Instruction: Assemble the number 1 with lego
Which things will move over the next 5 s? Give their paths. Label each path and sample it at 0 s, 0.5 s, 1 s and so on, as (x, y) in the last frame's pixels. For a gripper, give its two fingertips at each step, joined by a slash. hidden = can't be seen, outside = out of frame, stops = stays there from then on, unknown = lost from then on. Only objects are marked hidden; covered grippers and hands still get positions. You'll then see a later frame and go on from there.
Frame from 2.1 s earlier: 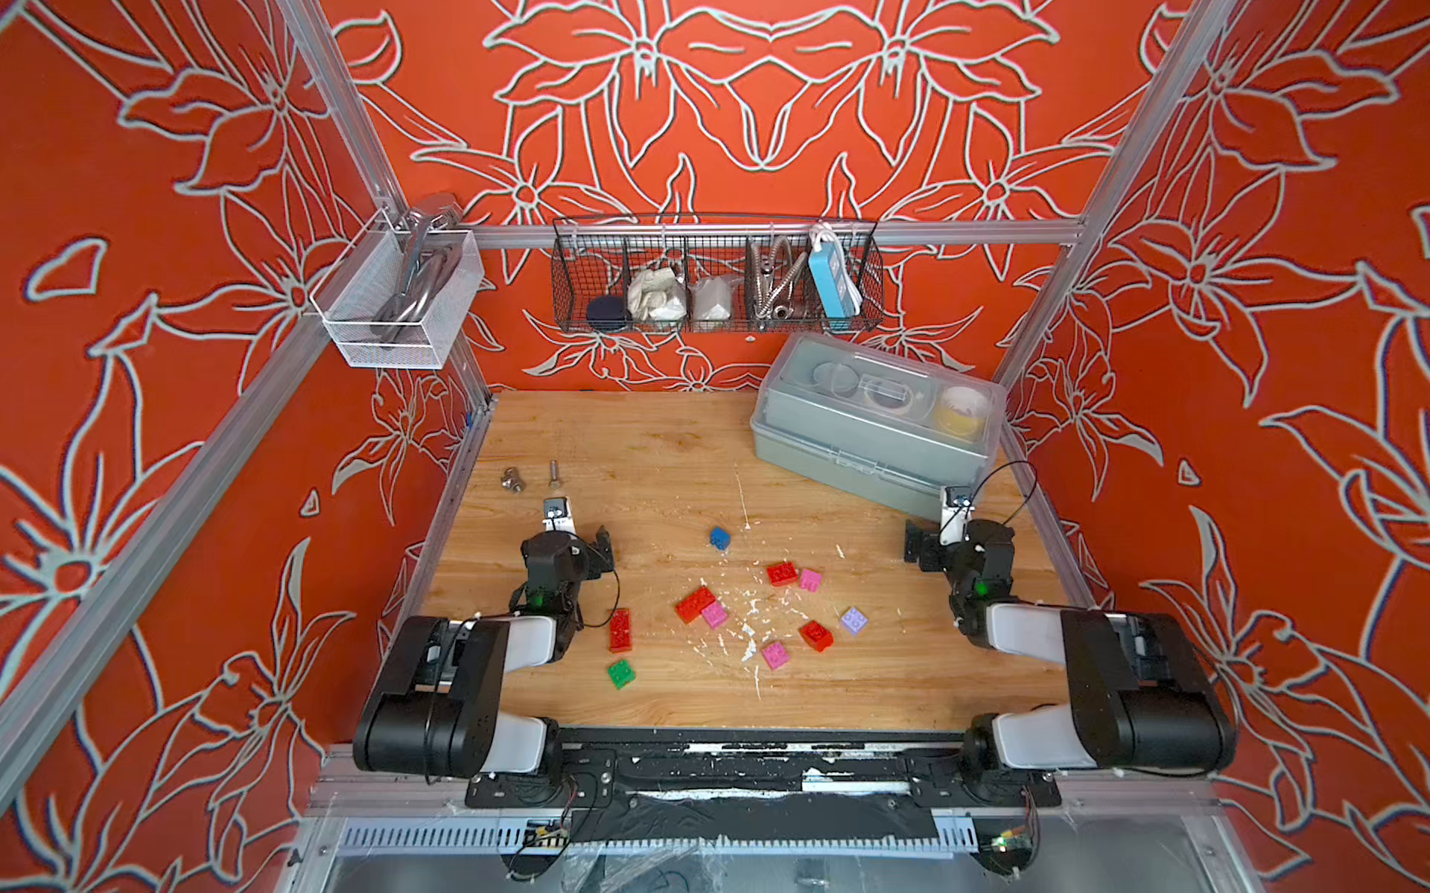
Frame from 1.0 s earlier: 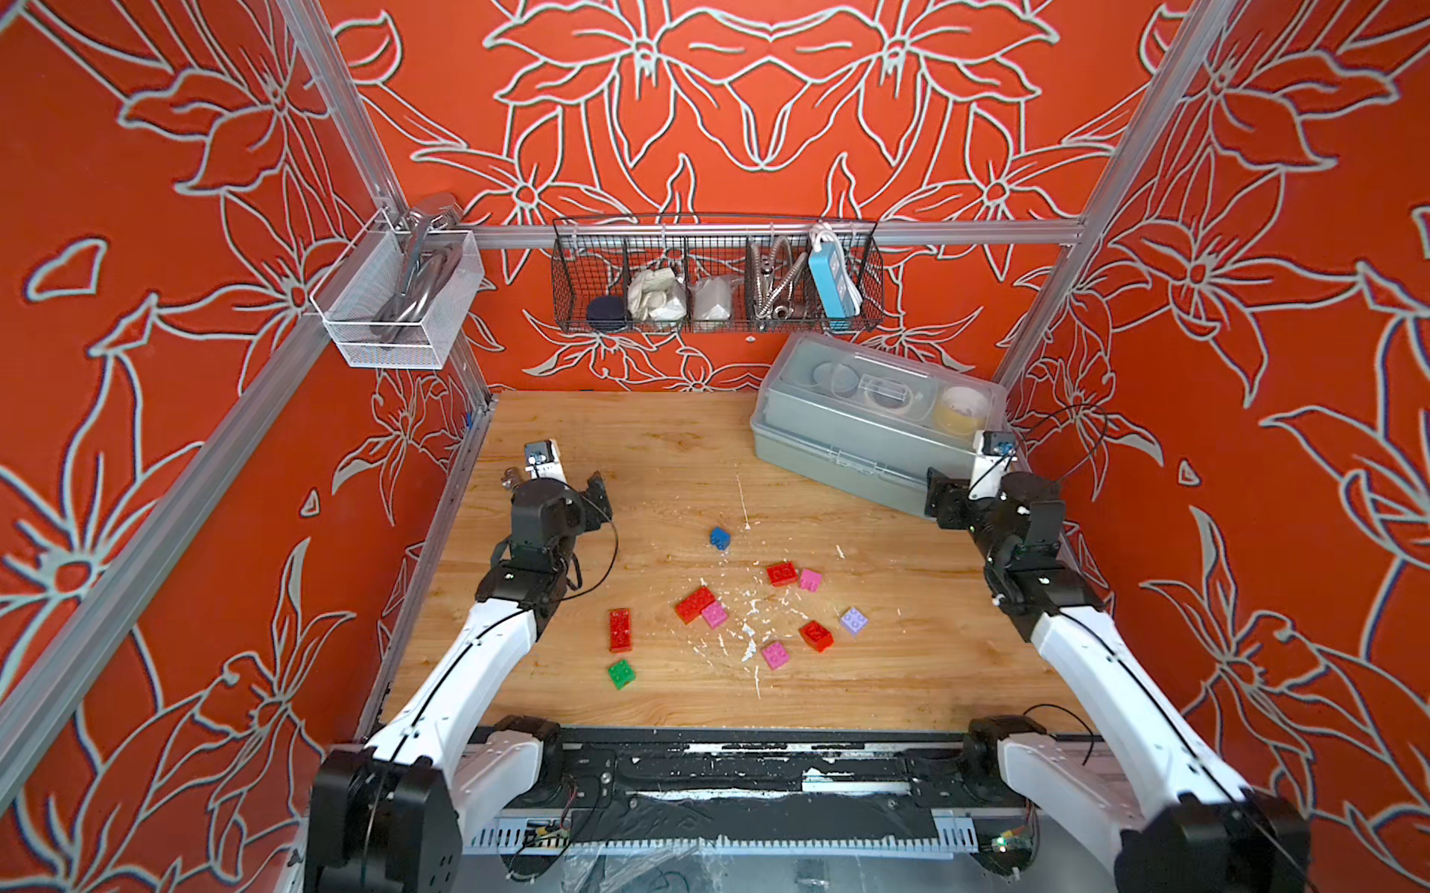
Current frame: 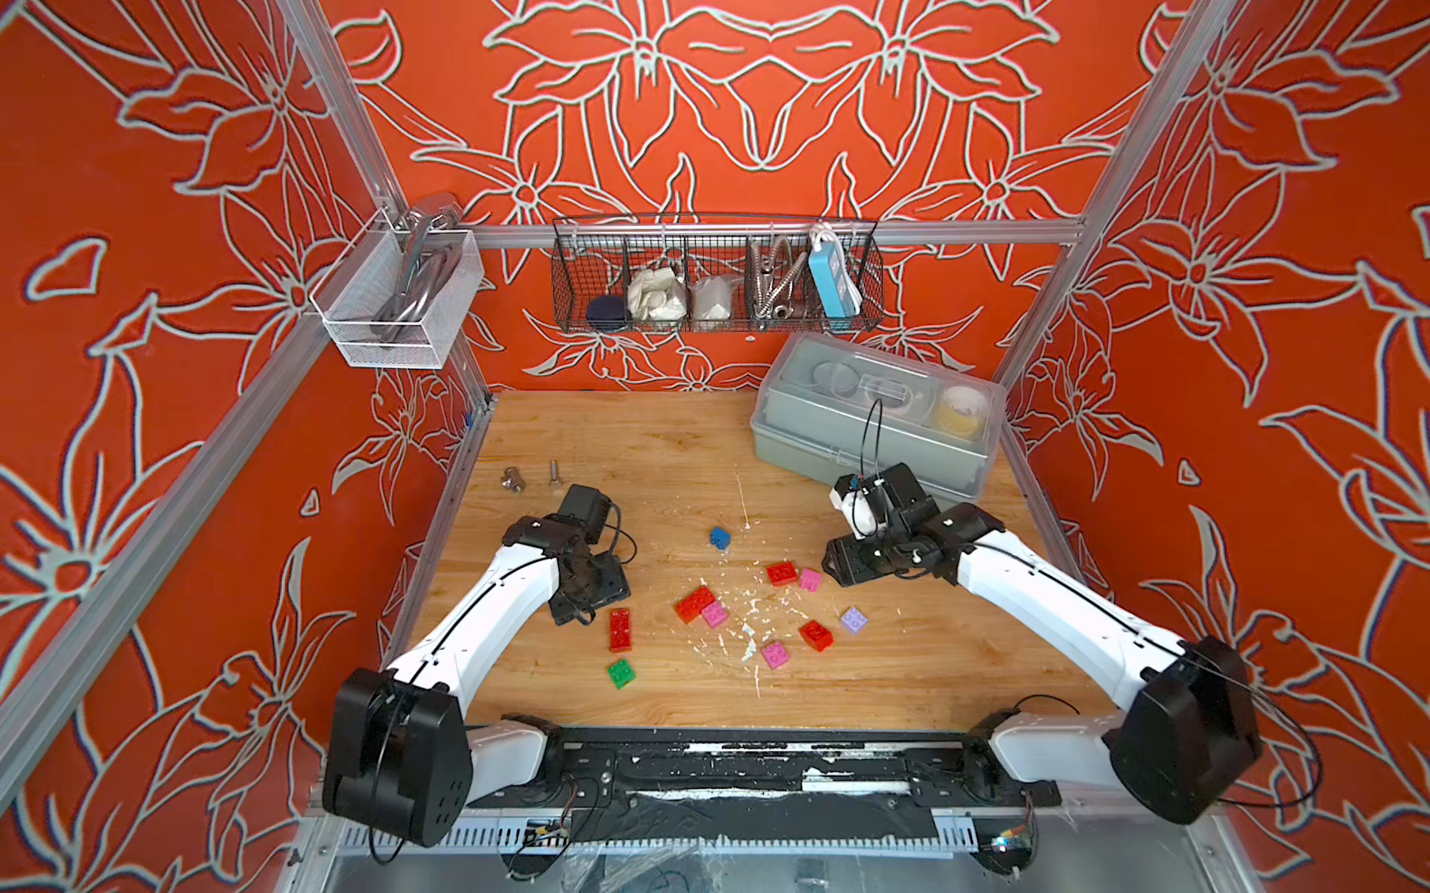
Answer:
long red lego brick: (619, 630) (619, 630) (619, 630) (636, 605) (688, 496) (714, 465) (737, 446) (746, 446) (753, 442) (755, 442) (760, 459)
robot's left gripper: (579, 610)/(619, 593) (595, 621)/(631, 609) (610, 628)/(636, 620) (626, 615)/(641, 610) (681, 490)/(692, 480) (711, 452)/(717, 441) (732, 437)/(736, 426) (744, 435)/(748, 424) (750, 428)/(754, 418) (753, 426)/(758, 414) (695, 451)/(712, 427)
robot's right gripper: (825, 566)/(855, 557) (812, 557)/(841, 548) (811, 556)/(839, 547) (806, 555)/(831, 546) (753, 504)/(768, 506) (753, 449)/(756, 466) (753, 442)/(753, 460) (752, 436)/(752, 453) (752, 430)/(750, 446) (750, 430)/(749, 442) (755, 461)/(763, 467)

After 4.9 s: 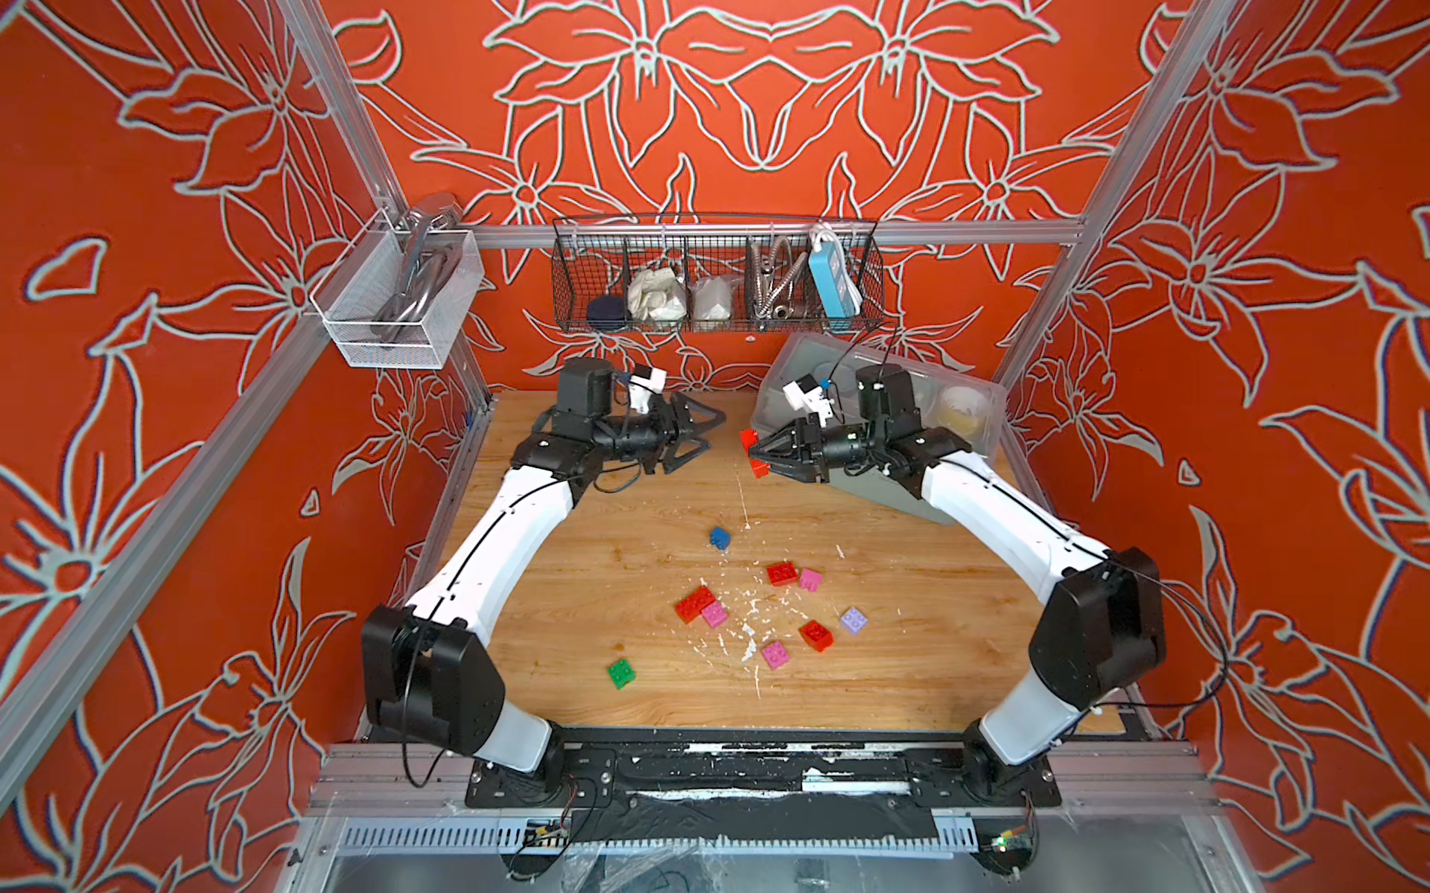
long red lego brick: (755, 453) (778, 485) hidden hidden (760, 518) stops
robot's left gripper: (713, 443)/(727, 419) (653, 517)/(681, 497) (642, 545)/(673, 529) (634, 564)/(667, 549) (645, 583)/(677, 571) (665, 603)/(697, 604) (673, 593)/(704, 592) (666, 580)/(695, 573) (648, 588)/(675, 575) stops
robot's right gripper: (750, 452)/(755, 461) (778, 495)/(793, 489) (762, 527)/(775, 517) (751, 525)/(775, 507) (759, 522)/(781, 502) (780, 541)/(809, 524) (801, 560)/(832, 549) (781, 554)/(805, 544) (715, 533)/(739, 515) (716, 541)/(735, 525) (709, 546)/(716, 541)

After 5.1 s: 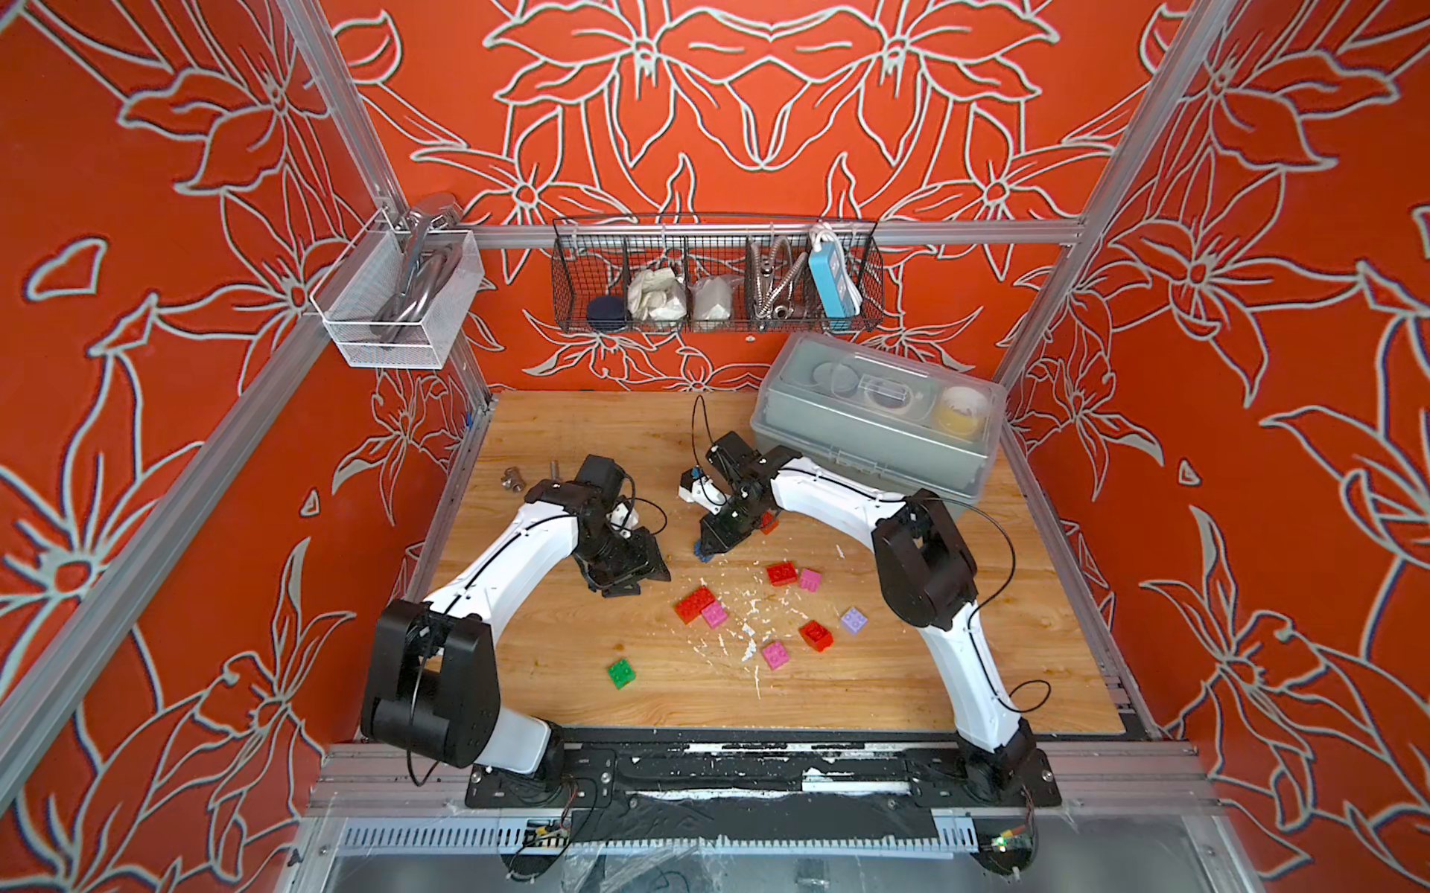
small blue lego brick: (704, 549) (673, 560) (673, 560) (673, 560) (673, 560) (673, 560) (683, 545) (710, 506) (736, 470) stops
robot's left gripper: (642, 590)/(668, 577) (638, 594)/(665, 582) (631, 587)/(661, 575) (661, 538)/(691, 538) (659, 547)/(690, 552) (664, 562)/(691, 568) (675, 556)/(688, 559) (712, 522)/(724, 513) (739, 472)/(745, 458) stops
robot's right gripper: (703, 551)/(709, 547) (698, 558)/(705, 557) (711, 546)/(731, 540) (750, 524)/(776, 516) (772, 522)/(800, 516) (786, 522)/(809, 517) (788, 524)/(813, 518) (782, 513)/(802, 492) (762, 503)/(770, 473) (756, 485)/(759, 453) (757, 482)/(760, 449)

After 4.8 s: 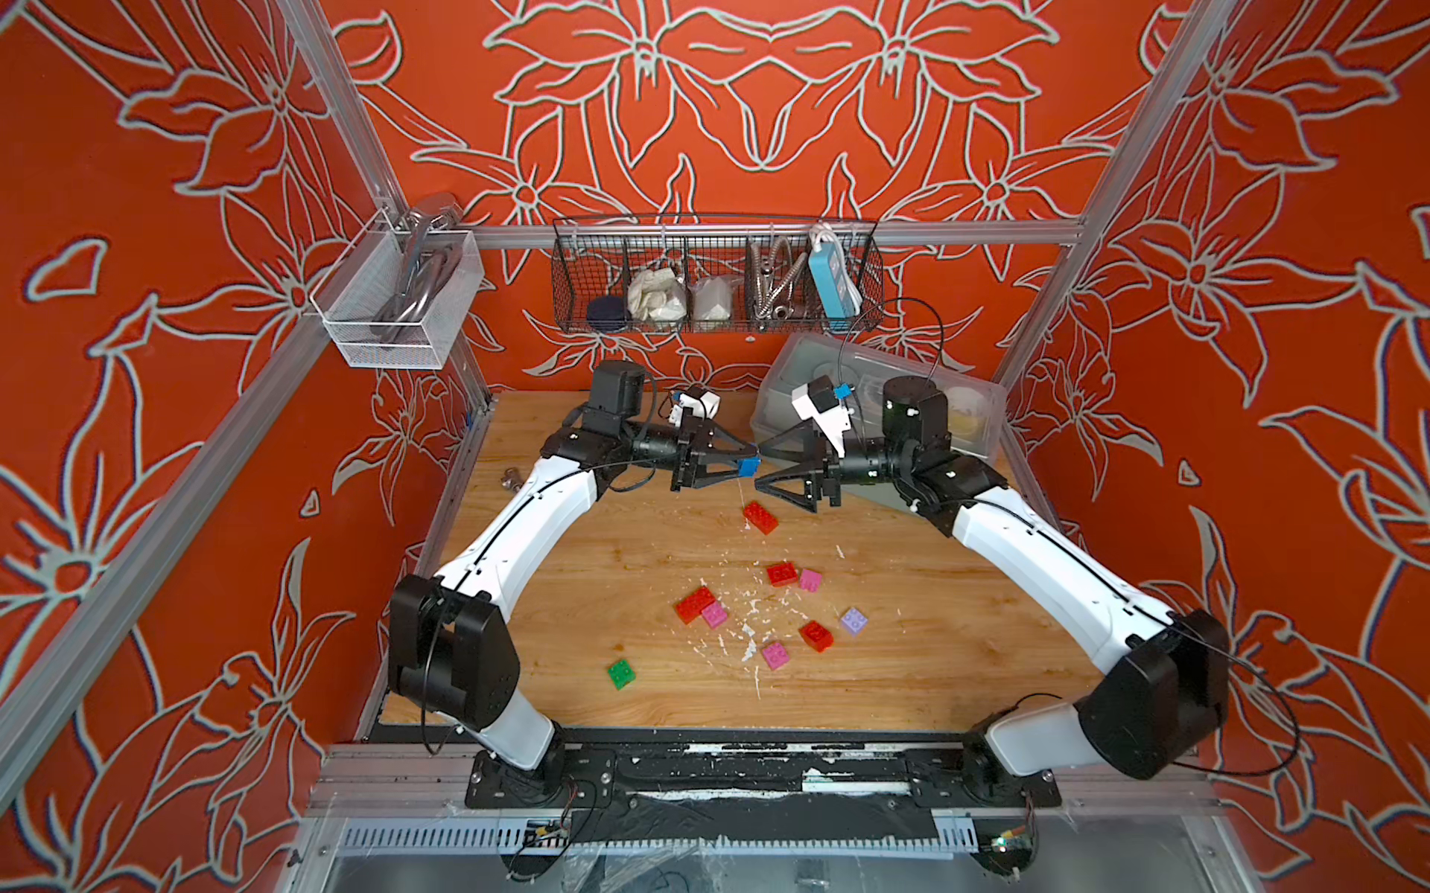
small blue lego brick: (746, 464) (746, 473) (750, 471) (753, 467) (758, 458) hidden hidden hidden hidden hidden (760, 511)
robot's left gripper: (749, 467)/(753, 454) (749, 474)/(753, 462) (757, 479)/(760, 466) (758, 475)/(760, 462) (754, 482)/(760, 458) (676, 513)/(699, 498) (637, 554)/(665, 546) (633, 567)/(660, 561) stops
robot's right gripper: (756, 483)/(759, 450) (758, 482)/(758, 450) (755, 479)/(754, 451) (752, 473)/(750, 453) (751, 469)/(752, 454) (762, 468)/(774, 457) (753, 492)/(765, 480) (751, 507)/(762, 496) (754, 511)/(765, 501) stops

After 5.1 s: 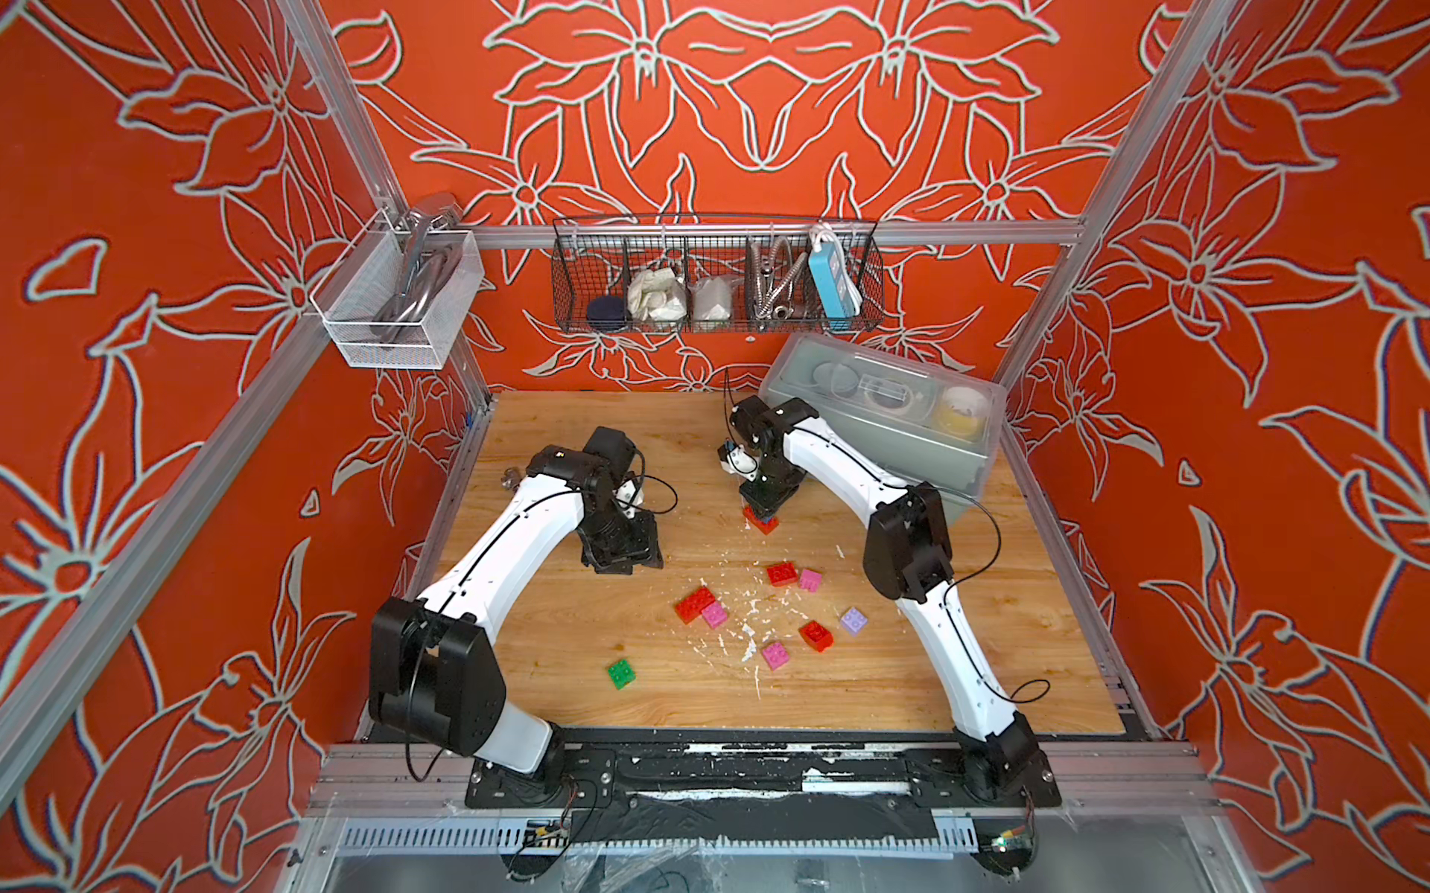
small blue lego brick: (760, 511) (757, 511) hidden hidden hidden hidden hidden hidden hidden (740, 534) (740, 534)
robot's left gripper: (634, 570)/(661, 565) (633, 572)/(661, 567) (628, 589)/(655, 584) (629, 590)/(656, 584) (641, 585)/(667, 578) (641, 593)/(666, 586) (643, 589)/(667, 581) (644, 577)/(669, 570) (635, 582)/(664, 575) (641, 569)/(669, 566) (658, 581)/(687, 584)
robot's right gripper: (760, 516)/(771, 506) (753, 517)/(764, 507) (754, 520)/(764, 509) (749, 522)/(760, 511) (749, 522)/(759, 511) (747, 522)/(758, 511) (738, 522)/(749, 511) (738, 530)/(749, 519) (728, 552)/(752, 532) (789, 555)/(813, 538) (825, 571)/(851, 562)

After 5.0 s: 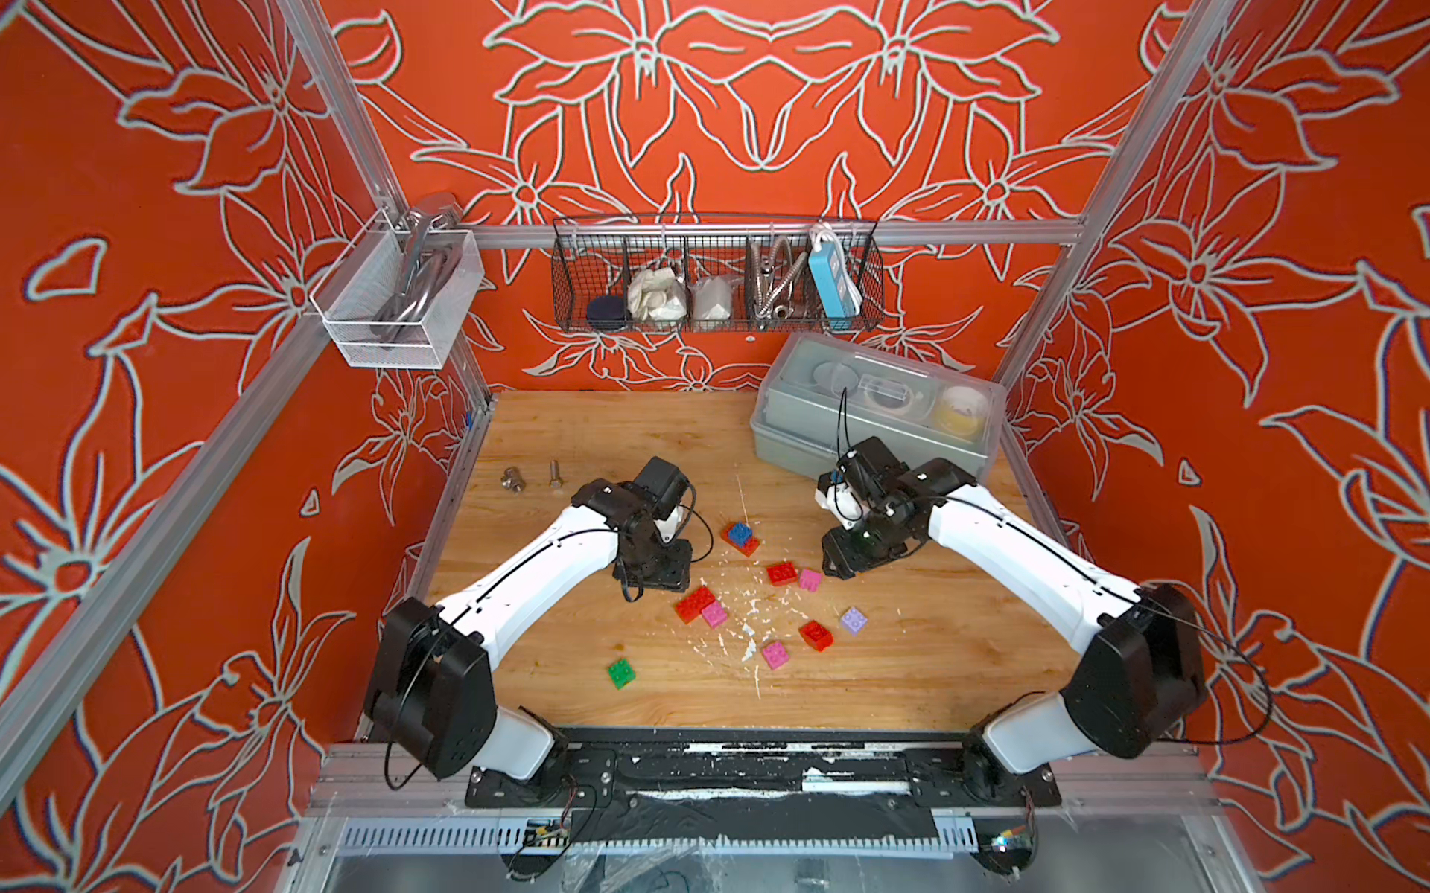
small lilac lego brick: (854, 621) (854, 621) (854, 621) (854, 621) (854, 619) (854, 616) (854, 614) (854, 614) (854, 614) (847, 605) (828, 570)
robot's right gripper: (825, 571)/(851, 562) (804, 614)/(831, 603) (798, 627)/(823, 616) (838, 603)/(870, 598) (844, 621)/(875, 631) (841, 608)/(866, 623) (842, 606)/(872, 621) (846, 599)/(871, 620) (849, 603)/(869, 630) (848, 597)/(862, 614) (829, 567)/(862, 577)

